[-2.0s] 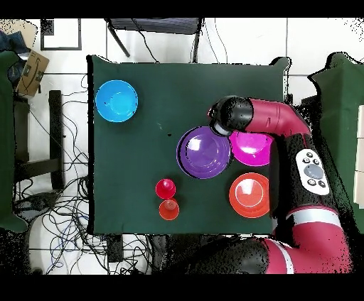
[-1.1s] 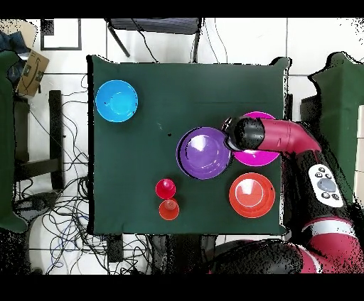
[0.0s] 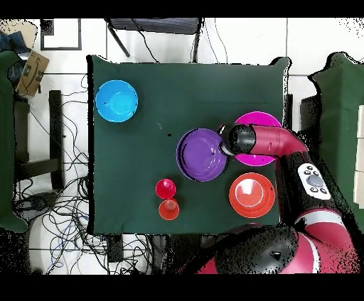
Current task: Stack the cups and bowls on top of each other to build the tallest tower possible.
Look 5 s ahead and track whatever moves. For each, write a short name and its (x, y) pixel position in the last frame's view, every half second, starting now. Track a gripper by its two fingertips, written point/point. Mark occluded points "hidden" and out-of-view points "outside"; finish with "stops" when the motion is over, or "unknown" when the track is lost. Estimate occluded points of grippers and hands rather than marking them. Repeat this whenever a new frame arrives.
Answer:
magenta bowl: (257, 139) (257, 140) (258, 140) (260, 141) (262, 142) (260, 153) (265, 157) (262, 157) (261, 154) (252, 149) (238, 146)
gripper: (225, 133)/(234, 138) (225, 132)/(234, 137) (227, 133)/(235, 138) (237, 131)/(238, 132) (241, 129)/(241, 129) (241, 140)/(241, 140) (244, 144)/(244, 144) (242, 139)/(242, 139) (239, 136)/(239, 136) (230, 131)/(230, 131) (215, 128)/(215, 128)

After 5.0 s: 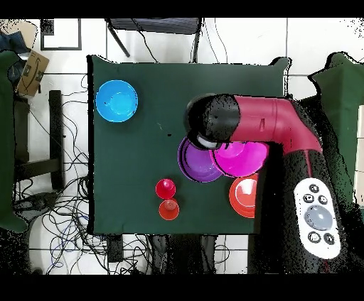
magenta bowl: (239, 147) (225, 142) (212, 140) (204, 139) (199, 140) (194, 141) (196, 144) (202, 148) (206, 154) (208, 160) (210, 162)
gripper: (217, 128)/(217, 128) (203, 126)/(203, 126) (190, 125)/(190, 125) (182, 126)/(182, 126) (176, 127)/(176, 127) (170, 128)/(170, 128) (171, 129)/(171, 129) (177, 131)/(177, 131) (184, 139)/(184, 139) (184, 147)/(184, 147) (185, 151)/(185, 151)

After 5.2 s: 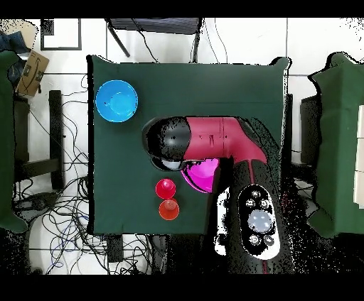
magenta bowl: (211, 163) (210, 170) (208, 176) (204, 178) (204, 174) (207, 170) (208, 167) (209, 164) (207, 162) (206, 161) (209, 156)
gripper: (186, 152)/(186, 152) (187, 157)/(187, 157) (188, 158)/(188, 158) (186, 159)/(186, 159) (186, 156)/(186, 156) (188, 153)/(188, 153) (189, 151)/(189, 151) (189, 150)/(189, 150) (187, 150)/(187, 150) (187, 148)/(187, 148) (190, 142)/(190, 142)

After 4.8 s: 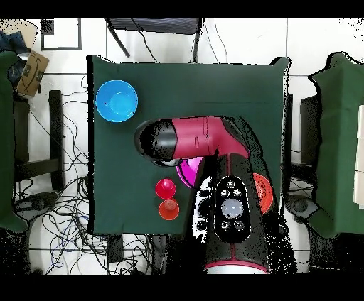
magenta bowl: (206, 159) (211, 153) (209, 154) (208, 154) (207, 155) (204, 159) (197, 166) (191, 169) stops
gripper: (188, 144)/(188, 144) (190, 141)/(190, 141) (190, 139)/(190, 139) (189, 140)/(189, 140) (189, 140)/(189, 140) (184, 139)/(196, 143) stops

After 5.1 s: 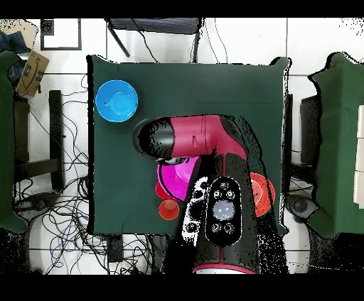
magenta bowl: (190, 169) (193, 170) (217, 148) (224, 146) (225, 147) (223, 135) (223, 124) (221, 141) (212, 157) (204, 145) (197, 142)
gripper: (186, 140)/(198, 144) (190, 140)/(201, 144) (196, 142)/(196, 142) (200, 143)/(200, 143) (200, 142)/(200, 142) (200, 125)/(200, 125) (198, 109)/(198, 109) (201, 128)/(201, 128) (189, 147)/(189, 147) (179, 136)/(179, 136) (170, 139)/(170, 139)

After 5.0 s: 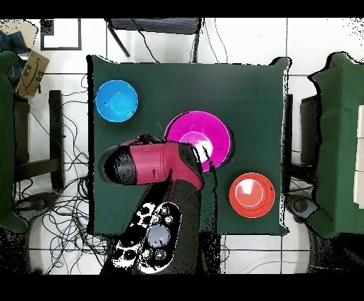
magenta bowl: (197, 142) (200, 154) (201, 155) (200, 148) (201, 146) (203, 150) (205, 156) (204, 159) (204, 160) (202, 169) (201, 176)
gripper: (170, 139)/(170, 139) (171, 150)/(171, 150) (173, 154)/(173, 154) (173, 147)/(173, 147) (173, 146)/(173, 146) (174, 147)/(174, 147) (177, 154)/(177, 154) (177, 158)/(177, 158) (177, 159)/(177, 159) (175, 165)/(175, 165) (173, 171)/(173, 171)

